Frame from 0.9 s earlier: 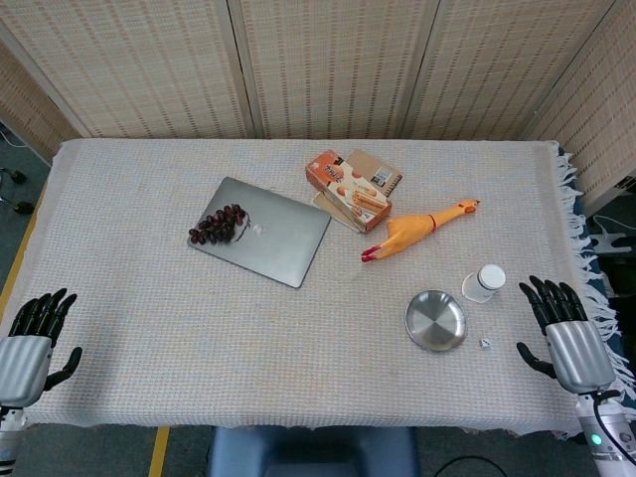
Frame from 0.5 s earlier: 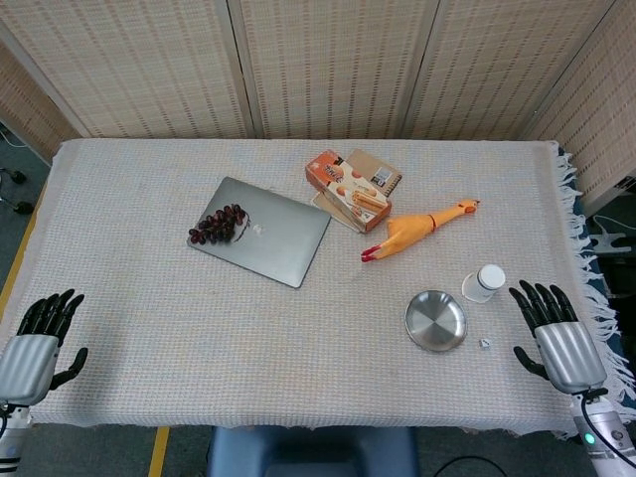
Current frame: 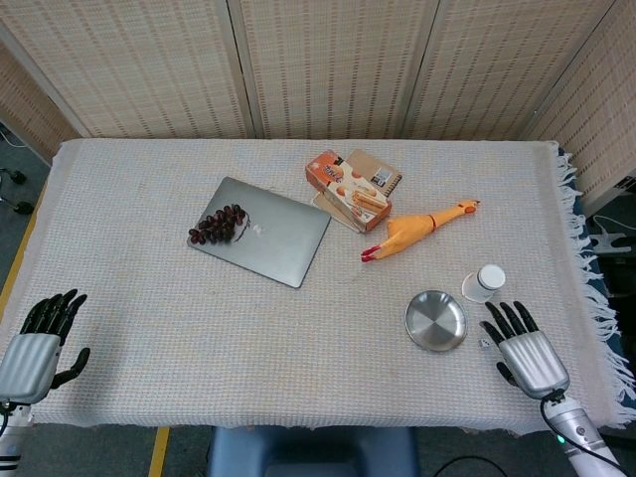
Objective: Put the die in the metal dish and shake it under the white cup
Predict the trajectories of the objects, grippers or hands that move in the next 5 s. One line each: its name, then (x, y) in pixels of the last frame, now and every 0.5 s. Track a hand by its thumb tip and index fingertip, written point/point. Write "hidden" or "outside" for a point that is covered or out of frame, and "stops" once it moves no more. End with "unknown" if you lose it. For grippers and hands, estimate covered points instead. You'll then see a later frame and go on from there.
small white die: (485, 343) (485, 343) (485, 343) (485, 343) hidden hidden (436, 325) (431, 333) stops
right robot hand: (499, 364)/(481, 323) (492, 357)/(481, 331) (491, 353)/(482, 329) (488, 350)/(480, 329) (486, 348)/(479, 329) (479, 344)/(474, 325) (454, 335)/(446, 316) (445, 337)/(421, 294) (482, 307)/(467, 255) (487, 300)/(474, 255) (488, 297)/(479, 264)

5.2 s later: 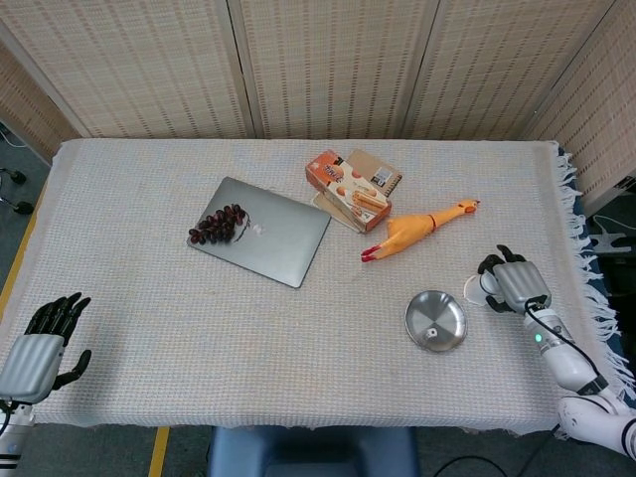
small white die: (431, 333) (431, 333) (431, 333) hidden hidden hidden hidden hidden hidden hidden (434, 317)
white paper cup: (484, 286) (481, 284) (472, 283) (442, 327) (432, 331) (437, 309) (442, 323) (440, 315) (440, 323) (449, 302) (482, 280)
right robot hand: (488, 297)/(480, 270) (486, 295)/(478, 270) (478, 294)/(471, 268) (450, 338)/(437, 310) (439, 342)/(425, 315) (442, 321)/(430, 295) (448, 334)/(436, 308) (444, 326)/(432, 300) (445, 334)/(432, 308) (452, 314)/(442, 288) (485, 292)/(480, 266)

